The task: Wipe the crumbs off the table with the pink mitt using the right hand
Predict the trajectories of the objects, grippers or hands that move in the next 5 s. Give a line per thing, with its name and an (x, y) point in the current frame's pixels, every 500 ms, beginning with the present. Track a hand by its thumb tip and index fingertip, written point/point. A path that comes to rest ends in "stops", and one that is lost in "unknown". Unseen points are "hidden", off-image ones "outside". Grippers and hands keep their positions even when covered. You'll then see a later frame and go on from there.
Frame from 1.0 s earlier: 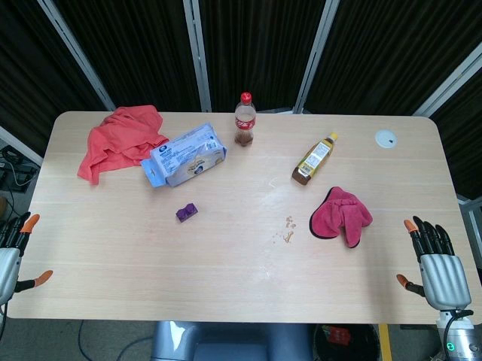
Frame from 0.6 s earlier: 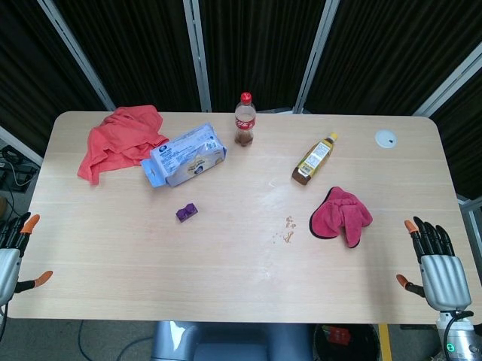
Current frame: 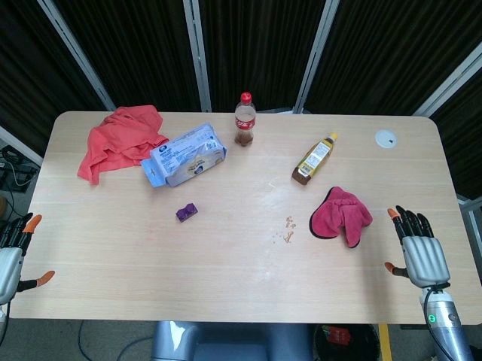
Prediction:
pink mitt with black trim: (340, 216) (340, 216) (340, 216) (339, 215) (335, 214) (319, 218) (270, 241) (281, 233) (325, 219) (324, 222) (277, 231)
right robot hand: (386, 263)/(389, 210) (369, 238)/(375, 187) (353, 233)/(355, 185) (349, 229)/(352, 189) (343, 225)/(346, 197) (331, 227)/(330, 206) (283, 249)/(279, 228) (297, 240)/(294, 220) (340, 228)/(339, 207) (334, 232)/(334, 211) (286, 243)/(281, 222)

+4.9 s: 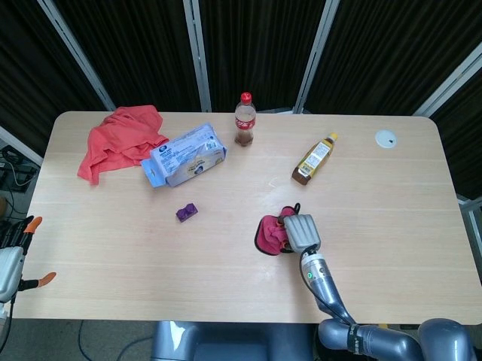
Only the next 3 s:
pink mitt with black trim: (279, 232) (272, 229) (321, 216) (339, 210) (346, 215) (345, 220) (345, 220)
right robot hand: (285, 244)/(280, 223) (286, 238)/(283, 218) (335, 227)/(335, 206) (353, 220)/(355, 196) (367, 220)/(371, 183) (384, 244)/(393, 191) (400, 279)/(404, 226)

